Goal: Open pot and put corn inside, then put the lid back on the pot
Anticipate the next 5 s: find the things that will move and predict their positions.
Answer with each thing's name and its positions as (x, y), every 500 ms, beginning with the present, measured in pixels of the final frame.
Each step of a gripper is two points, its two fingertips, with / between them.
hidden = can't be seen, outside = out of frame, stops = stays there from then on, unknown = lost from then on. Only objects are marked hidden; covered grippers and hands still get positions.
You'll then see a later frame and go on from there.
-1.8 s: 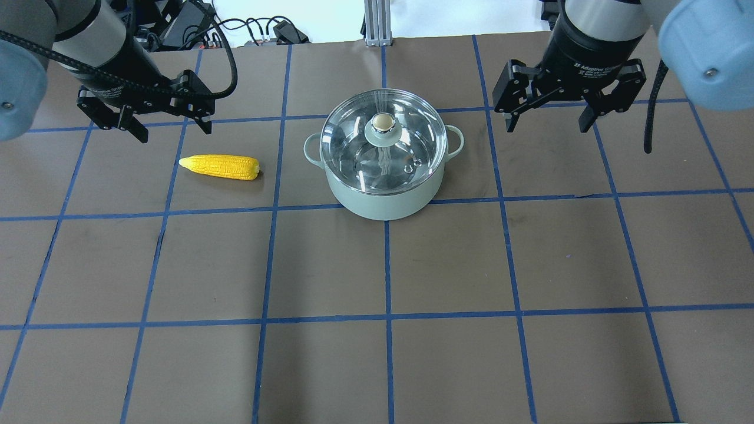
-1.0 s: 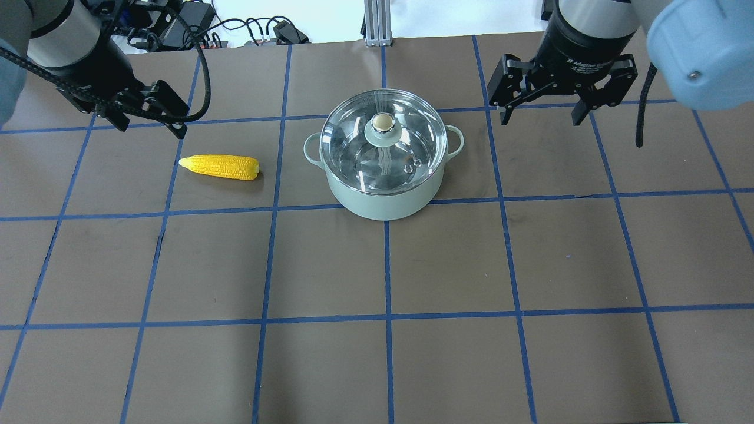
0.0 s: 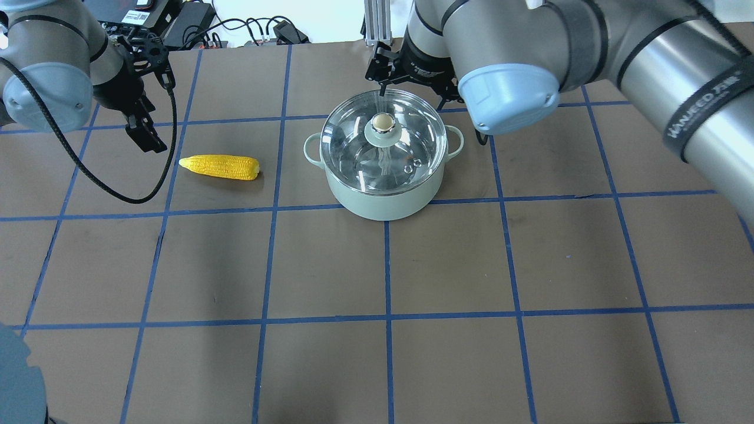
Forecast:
yellow corn cob: (220, 167) (220, 167) (220, 167) (220, 167) (220, 167) (220, 166) (218, 165) (207, 153) (223, 139) (276, 128) (340, 118)
glass pot lid: (383, 141) (383, 141) (383, 141) (383, 141) (383, 141) (383, 141) (383, 140) (394, 140) (414, 147) (470, 140) (542, 125)
robot's left gripper: (147, 114)/(159, 150) (175, 137)/(177, 170) (187, 146)/(186, 178) (195, 145)/(193, 177) (203, 147)/(201, 179) (210, 159)/(207, 190) (204, 167)/(202, 186) (186, 154)/(184, 169) (190, 140)/(188, 154) (255, 127)/(253, 142) (317, 122)/(318, 137)
robot's right gripper: (387, 93)/(439, 106) (367, 112)/(413, 125) (362, 121)/(408, 127) (362, 129)/(408, 129) (362, 124)/(408, 123) (370, 127)/(400, 127) (372, 127)/(397, 127) (379, 119)/(406, 119) (399, 124)/(432, 125) (448, 117)/(482, 116) (526, 98)/(561, 97)

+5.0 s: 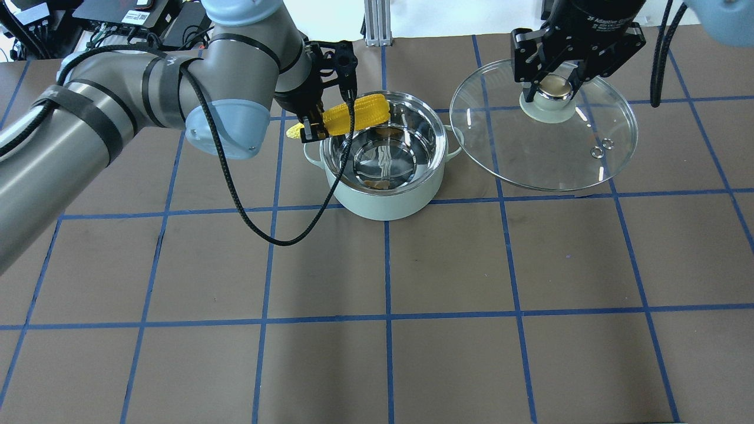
yellow corn cob: (342, 118) (362, 121) (382, 124) (382, 139) (383, 148) stops
glass pot lid: (544, 125) (546, 125) (548, 126) (548, 126) (547, 126) (546, 126) (545, 126) (523, 114) (467, 104) (404, 119) (381, 132)
robot's left gripper: (318, 122)/(319, 137) (353, 118)/(355, 132) (362, 128)/(365, 142) (352, 118)/(356, 145) (333, 112)/(341, 142) (262, 112)/(288, 136) (160, 107)/(214, 117) (136, 110)/(193, 115) (137, 114)/(195, 115) (140, 119)/(198, 118) (142, 120)/(199, 119)
robot's right gripper: (527, 98)/(562, 97) (534, 99)/(570, 98) (532, 99)/(568, 98) (532, 99)/(568, 97) (532, 99)/(567, 97) (531, 99)/(567, 97) (530, 99)/(565, 98) (524, 94)/(559, 93) (457, 77)/(489, 79) (390, 97)/(418, 100) (369, 111)/(394, 115)

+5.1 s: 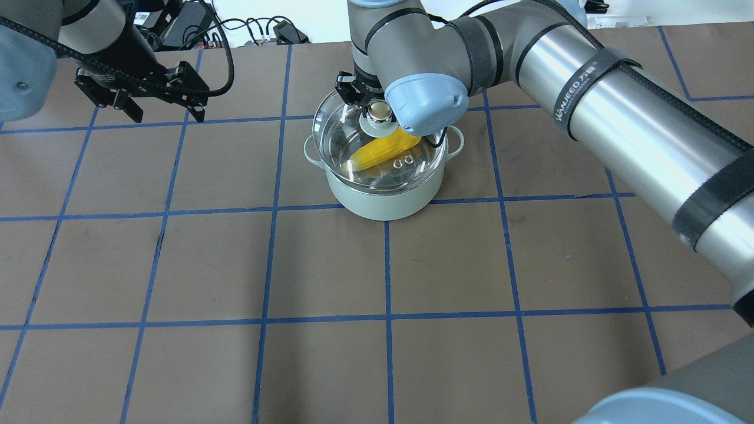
robot's right gripper: (369, 115)/(394, 119) (369, 123)/(394, 126) (370, 125)/(394, 128) (375, 128)/(399, 131) (372, 125)/(397, 128) (373, 127)/(397, 129) (364, 124)/(409, 130) (367, 109)/(414, 116) (384, 106)/(441, 109) (442, 109)/(506, 105) (515, 87)/(581, 81)

